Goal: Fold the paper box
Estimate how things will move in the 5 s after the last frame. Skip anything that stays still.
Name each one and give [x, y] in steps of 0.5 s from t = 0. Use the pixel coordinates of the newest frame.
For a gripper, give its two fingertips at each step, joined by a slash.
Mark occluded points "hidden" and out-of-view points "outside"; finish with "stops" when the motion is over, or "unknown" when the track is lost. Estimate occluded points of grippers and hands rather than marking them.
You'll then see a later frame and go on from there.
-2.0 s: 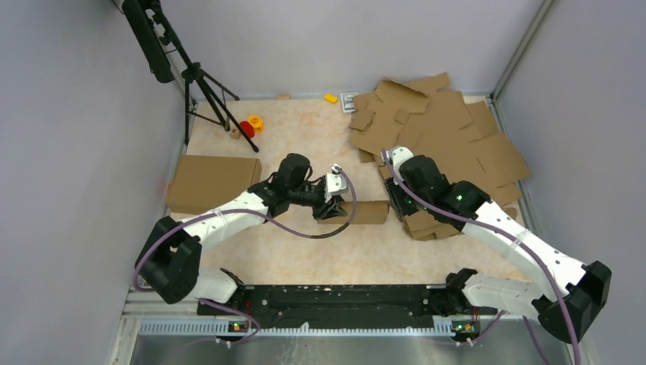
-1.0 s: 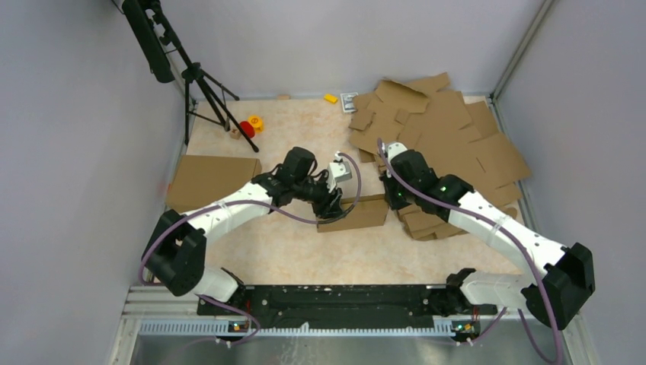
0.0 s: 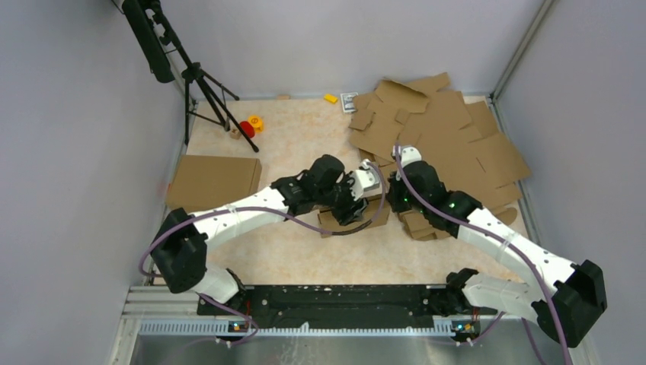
robot's left gripper: [357, 203]/[363, 218] [364, 207]/[367, 215] [366, 207]/[369, 216] [368, 207]/[371, 217] [370, 210]/[372, 218] [369, 209]/[372, 217] [363, 205]/[366, 213] stops
robot's right gripper: [388, 197]/[388, 197] [386, 199]/[389, 198] [387, 202]/[392, 200] [392, 203]/[399, 201] [395, 204]/[406, 200] [401, 203]/[412, 199] [399, 197]/[407, 194] [393, 192]/[399, 190] [392, 192]/[394, 191] stops

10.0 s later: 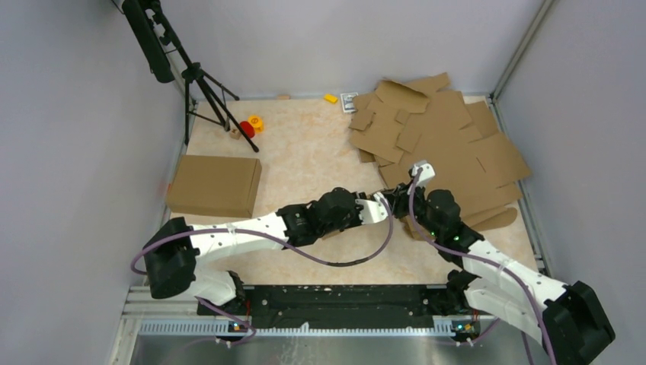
robot's right gripper: [380, 193]/[385, 191] [380, 198]/[389, 194] [378, 200]/[394, 195] [383, 193]/[397, 194] [390, 184]/[400, 188] [390, 186]/[393, 187] [390, 188]/[392, 188] [389, 188]/[392, 189] [395, 181]/[411, 182] [382, 186]/[395, 173] [374, 213]/[376, 190]

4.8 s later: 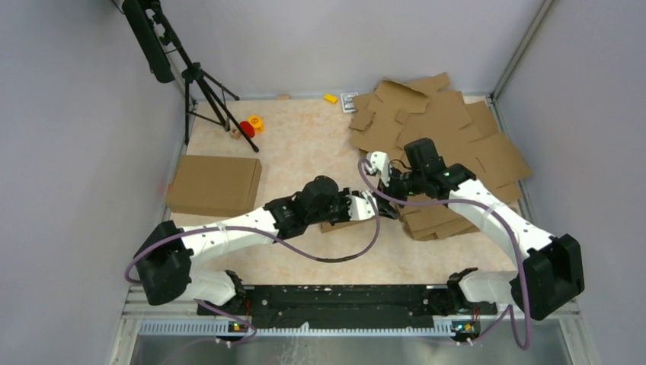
robot's left gripper: [355, 202]/[356, 207] [355, 202]/[356, 206] [354, 201]/[355, 205] [353, 198]/[354, 206] [335, 193]/[343, 209] [305, 178]/[311, 182] [319, 181]/[324, 186] [323, 180]/[326, 184] [319, 180]/[323, 185] [318, 180]/[322, 185] [324, 184]/[324, 184]
robot's right gripper: [372, 212]/[378, 190] [372, 216]/[372, 195] [373, 211]/[373, 199] [374, 216]/[375, 209] [374, 221]/[377, 213] stops

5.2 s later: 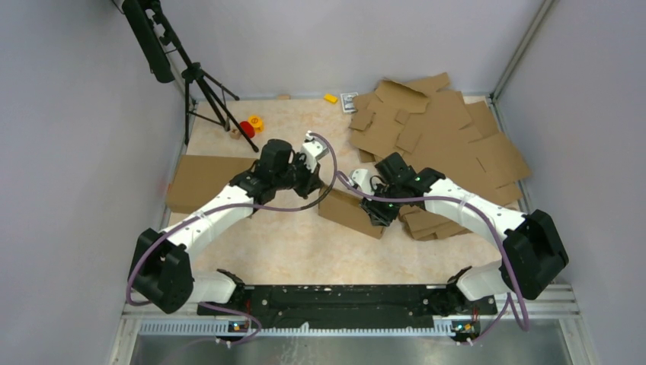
robot's left gripper: [323, 184]/[323, 184] [324, 184]/[324, 184] [325, 186]/[325, 186] [321, 189]/[321, 189] [318, 192]/[321, 194] [313, 196]/[322, 201] [314, 177]/[323, 180] [320, 181]/[323, 182] [319, 185]/[320, 185] [318, 189]/[319, 189] [309, 189]/[318, 192]

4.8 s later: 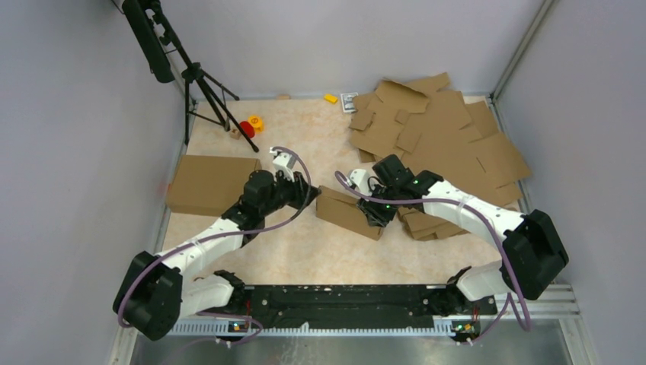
robot's left gripper: [316, 189]/[320, 191] [305, 180]/[318, 183] [313, 187]/[319, 188] [312, 186]/[321, 188] [310, 182]/[320, 184] [311, 189]/[320, 189] [308, 185]/[321, 184] [309, 183]/[310, 183] [314, 182]/[314, 182] [316, 187]/[316, 187] [320, 179]/[320, 179]

